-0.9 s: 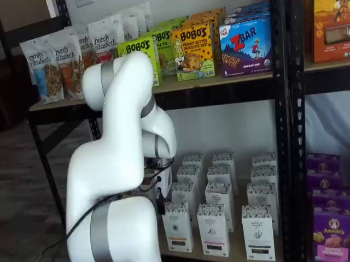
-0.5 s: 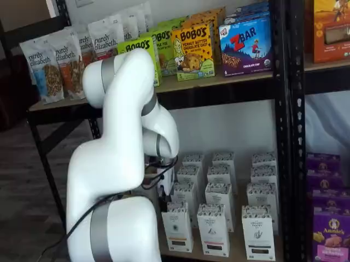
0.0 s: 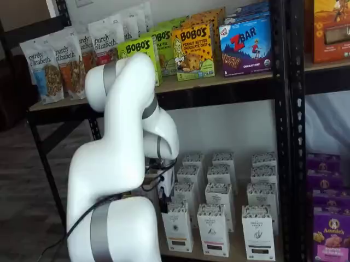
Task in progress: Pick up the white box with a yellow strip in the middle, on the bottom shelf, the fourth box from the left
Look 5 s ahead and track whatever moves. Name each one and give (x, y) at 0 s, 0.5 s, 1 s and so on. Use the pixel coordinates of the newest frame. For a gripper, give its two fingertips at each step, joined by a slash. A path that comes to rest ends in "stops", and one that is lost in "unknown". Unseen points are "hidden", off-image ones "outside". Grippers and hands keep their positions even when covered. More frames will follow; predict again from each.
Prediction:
gripper: (164, 207)/(170, 192) (166, 207)/(172, 192) (169, 207)/(174, 192) (171, 208)/(176, 193) (172, 211)/(177, 196) (173, 214)/(178, 199) (172, 216)/(177, 201) (173, 217)/(178, 202) (174, 217)/(177, 204) stops

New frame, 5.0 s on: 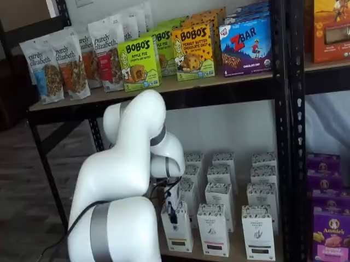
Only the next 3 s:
white box with yellow strip: (177, 227) (176, 226) (171, 228) (168, 229) (166, 229) (164, 228) (162, 228)
gripper: (174, 216)/(176, 206) (172, 215)/(175, 206) (167, 217)/(170, 208) (161, 217)/(165, 208) (158, 217)/(162, 208) (155, 216)/(159, 205) (156, 215)/(160, 204)

